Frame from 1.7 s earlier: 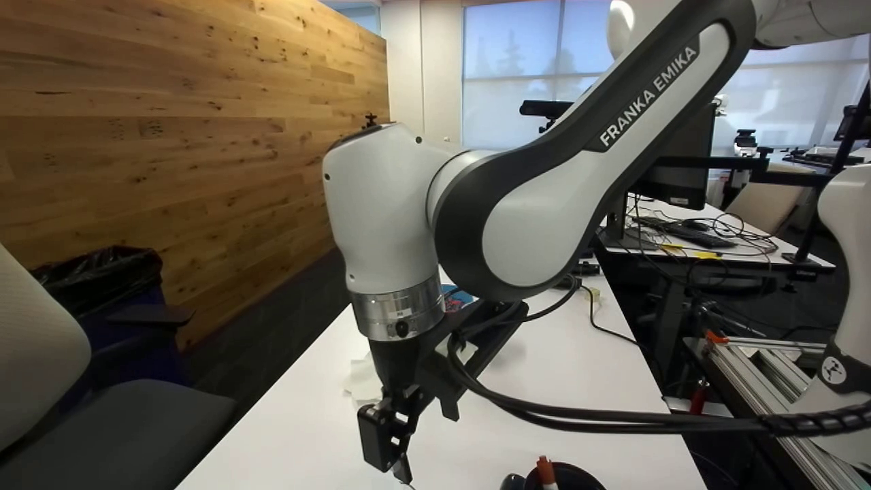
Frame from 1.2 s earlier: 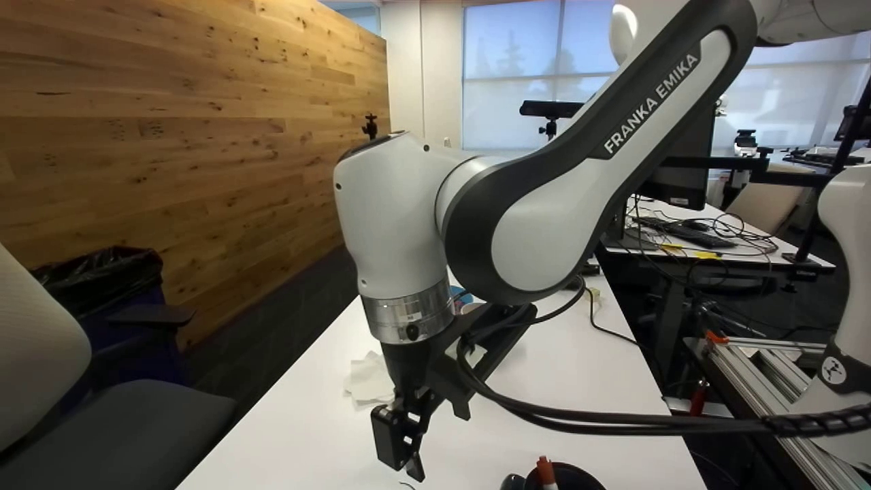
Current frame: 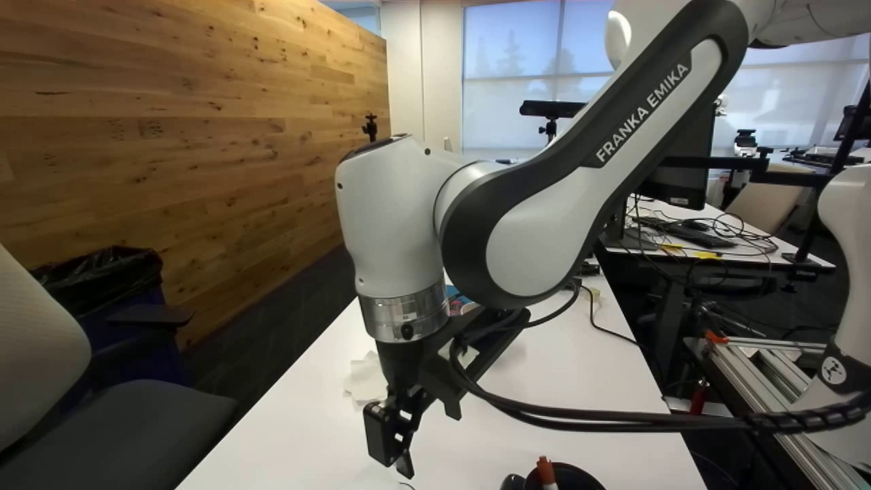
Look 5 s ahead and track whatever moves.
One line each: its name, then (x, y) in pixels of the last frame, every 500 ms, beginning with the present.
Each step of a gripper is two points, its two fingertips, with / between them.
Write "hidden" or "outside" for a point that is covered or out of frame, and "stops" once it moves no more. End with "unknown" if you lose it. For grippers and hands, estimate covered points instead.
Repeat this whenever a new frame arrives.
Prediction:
gripper: (452, 417)/(408, 469) (453, 424)/(408, 478) (453, 426)/(409, 480) (451, 428)/(406, 483) (458, 428)/(415, 484) (461, 426)/(418, 480) (459, 424)/(415, 477) (461, 427)/(418, 481) (458, 428)/(415, 482) stops

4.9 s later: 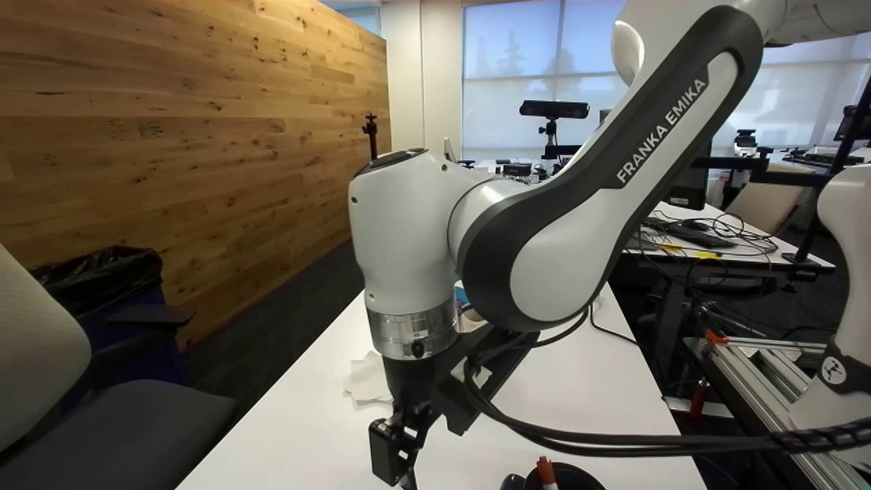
gripper: (455, 432)/(411, 487) (453, 433)/(409, 487) (447, 440)/outside (437, 465)/outside (430, 478)/(428, 481) (430, 477)/(428, 480) (430, 474)/(428, 477) (430, 470)/(428, 473) (433, 467)/(431, 470) stops

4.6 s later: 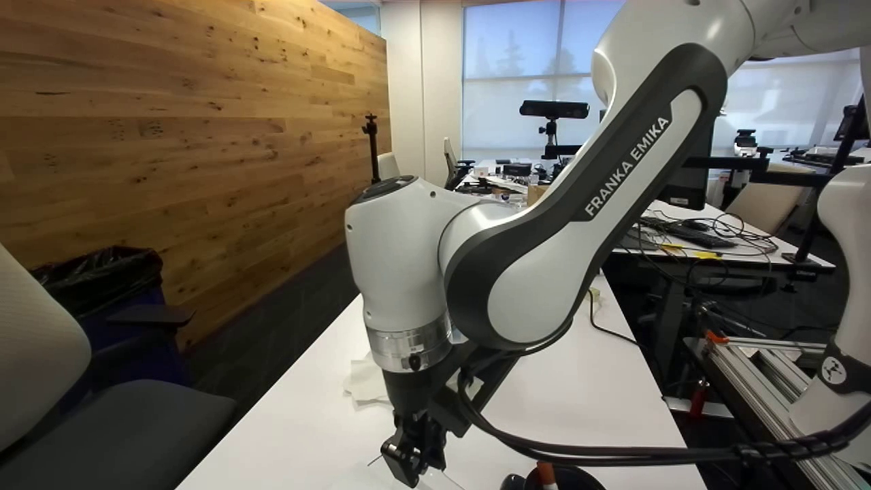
clear lid with red label: (401, 486) (405, 486) (408, 485) (412, 484) (416, 483) (419, 481) (421, 480) (417, 483) (387, 487) (379, 489) (376, 489)
gripper: (437, 466)/(435, 469) (439, 466)/(437, 468) (442, 466)/(440, 469) (445, 467)/(443, 470) (448, 470)/(446, 472) (452, 471)/(450, 474) (455, 471)/(453, 474) (456, 468)/(451, 476) (462, 450)/(439, 484) (461, 432)/(423, 482) (455, 430)/(416, 478)

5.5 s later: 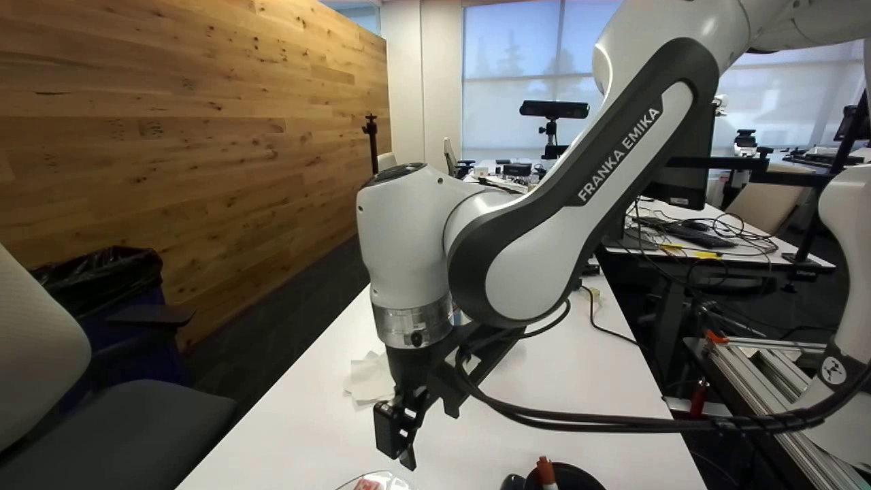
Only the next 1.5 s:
gripper: (450, 416)/(410, 463) (459, 404)/(420, 449) (464, 400)/(425, 443) (465, 402)/(429, 446)

